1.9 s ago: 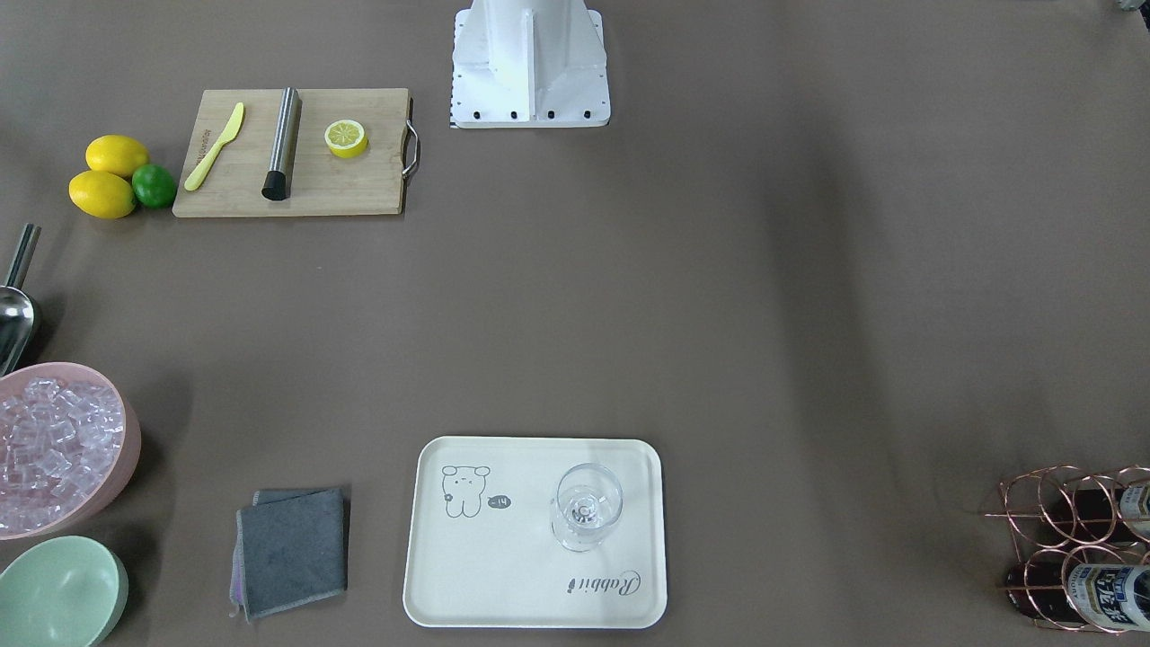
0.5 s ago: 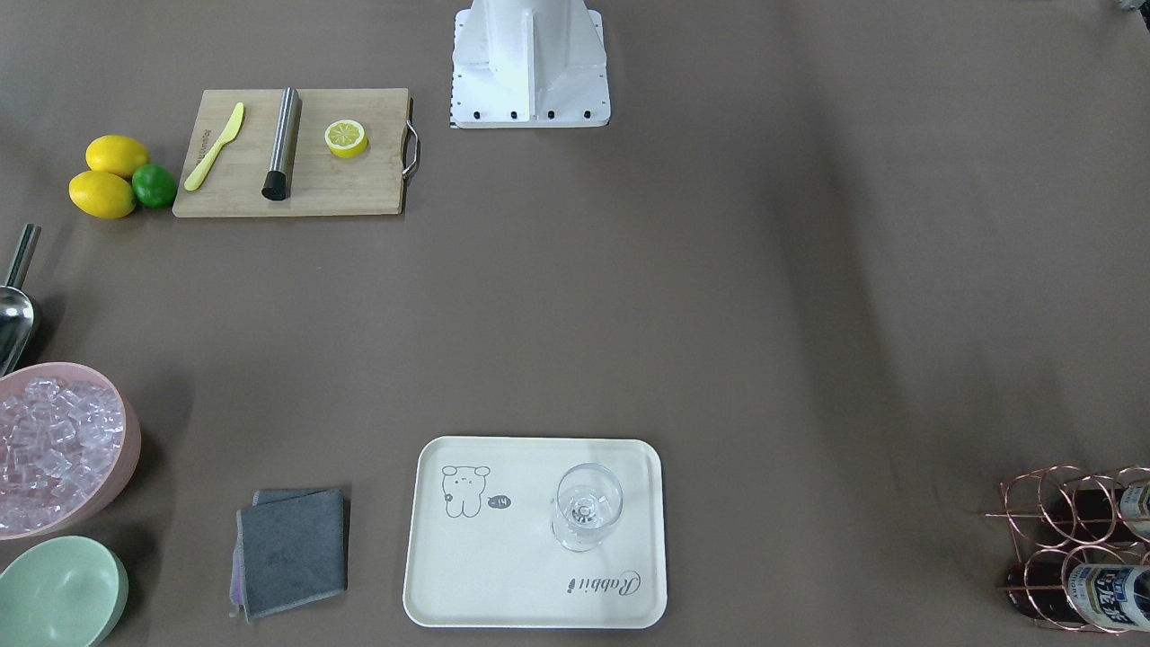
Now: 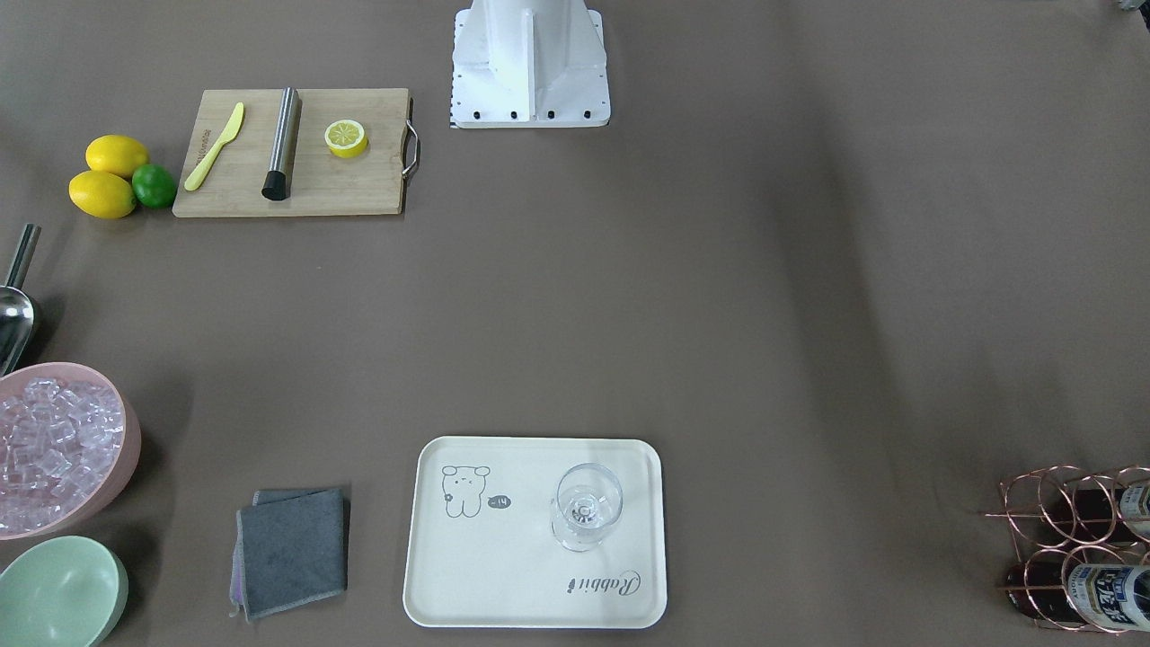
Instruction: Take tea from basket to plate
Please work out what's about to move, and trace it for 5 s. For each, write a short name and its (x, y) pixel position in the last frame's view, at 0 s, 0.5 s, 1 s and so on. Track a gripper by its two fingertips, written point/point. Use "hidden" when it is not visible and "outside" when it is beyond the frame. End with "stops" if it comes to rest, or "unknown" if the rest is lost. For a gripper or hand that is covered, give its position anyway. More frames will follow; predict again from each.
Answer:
robot's right gripper: outside outside outside outside (134, 230)/(67, 289) (257, 195)/(218, 268) (294, 215)/(264, 287) (317, 224)/(286, 292) (340, 210)/(309, 277) (391, 191)/(365, 263) (405, 188)/(383, 259)

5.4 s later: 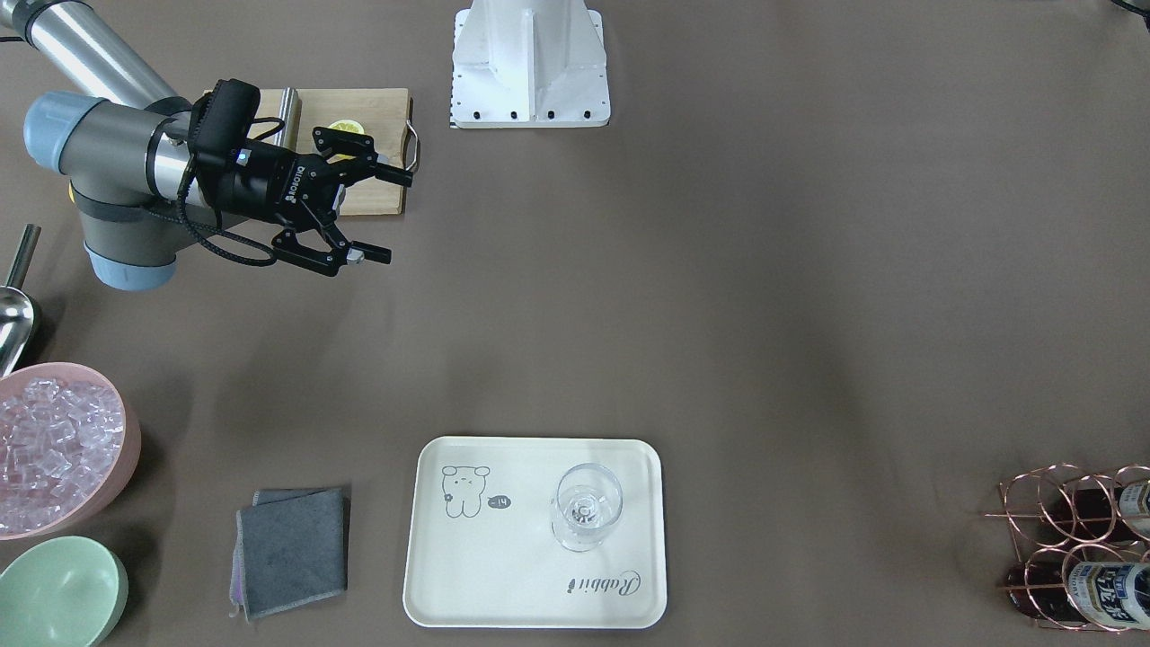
copper wire bottle basket: (1089, 548) (993, 445) (898, 343) (794, 261) (671, 232) (582, 224) (548, 250) stops
tea bottle with white cap: (1089, 591) (967, 485) (845, 378) (723, 293) (602, 262) (514, 251) (478, 271) (474, 268) stops
tea bottle with white cap: (1112, 510) (1013, 408) (915, 306) (807, 226) (679, 198) (587, 190) (552, 212) (548, 211) stops
tea bottle with white cap: hidden hidden hidden (883, 311) (751, 273) (657, 258) (623, 276) (618, 269) (613, 262) stops
robot's left gripper: outside outside outside (873, 179)/(885, 194) (673, 134)/(677, 148) (606, 147)/(609, 160) (567, 148)/(570, 161) (545, 160)/(547, 173) stops
robot's right gripper: (413, 184)/(392, 255) (428, 175)/(410, 246) (436, 175)/(418, 246) (437, 176)/(420, 247) (440, 175)/(423, 246) (440, 174)/(423, 245) (441, 174)/(424, 245) (455, 156)/(444, 225) (453, 158)/(443, 225) (460, 182)/(448, 244) (474, 191)/(462, 252)

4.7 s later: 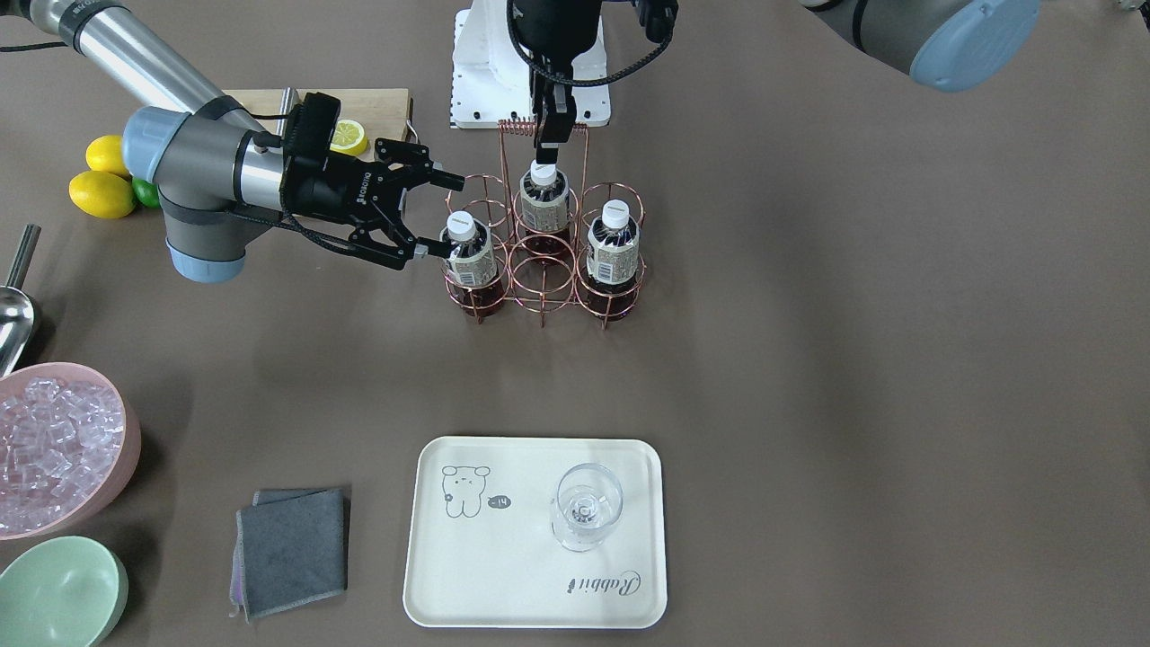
copper wire bottle basket: (543, 243) (543, 243) (543, 243) (543, 243) (545, 244) (546, 246) (548, 248) (538, 246) (625, 272) (723, 304) (911, 421)
tea bottle with white cap: (471, 262) (471, 262) (471, 262) (471, 253) (459, 250) (448, 247) (434, 247) (376, 315) (379, 416) (387, 512) (424, 501)
tea bottle with white cap: (543, 208) (543, 208) (543, 208) (544, 209) (544, 210) (544, 212) (544, 214) (539, 210) (629, 236) (729, 268) (931, 380)
tea bottle with white cap: (613, 259) (613, 259) (613, 259) (613, 259) (615, 259) (616, 259) (618, 259) (613, 261) (707, 290) (811, 326) (992, 447)
robot's left gripper: (544, 155)/(547, 167) (545, 154)/(547, 167) (546, 156)/(548, 169) (550, 160)/(552, 172) (551, 161)/(553, 174) (552, 159)/(554, 171) (555, 156)/(557, 168) (558, 153)/(560, 166) (605, 162)/(609, 175) (825, 210)/(835, 226) (1108, 356)/(1125, 375)
robot's right gripper: (465, 188)/(453, 250) (480, 192)/(468, 252) (488, 192)/(479, 245) (492, 207)/(488, 229) (485, 209)/(481, 232) (477, 194)/(471, 219) (445, 182)/(434, 212) (388, 250)/(367, 286) (337, 429)/(304, 466) (396, 507)/(365, 536) (454, 506)/(426, 531)

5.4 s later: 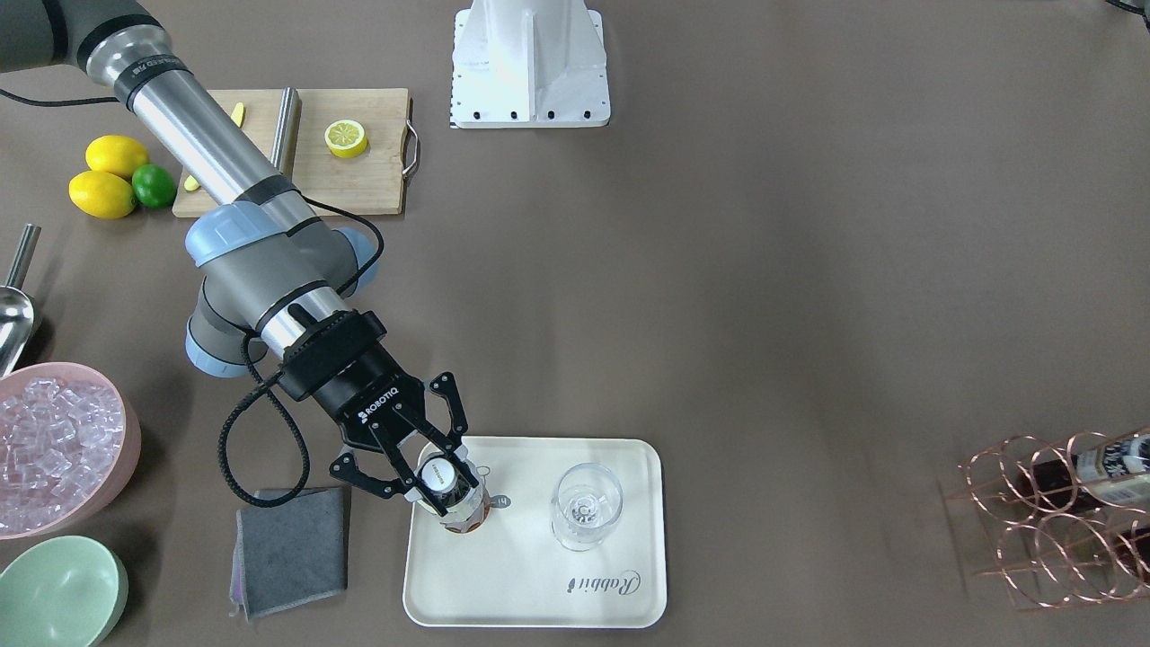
robot's right gripper: (472, 492)/(445, 515) (479, 479)/(453, 502) (481, 474)/(456, 497) (492, 447)/(430, 503) (446, 461)/(366, 538) (389, 472)/(308, 554) (310, 460)/(236, 530) (204, 389)/(134, 432) (132, 293)/(77, 292) (63, 240)/(15, 220) outside

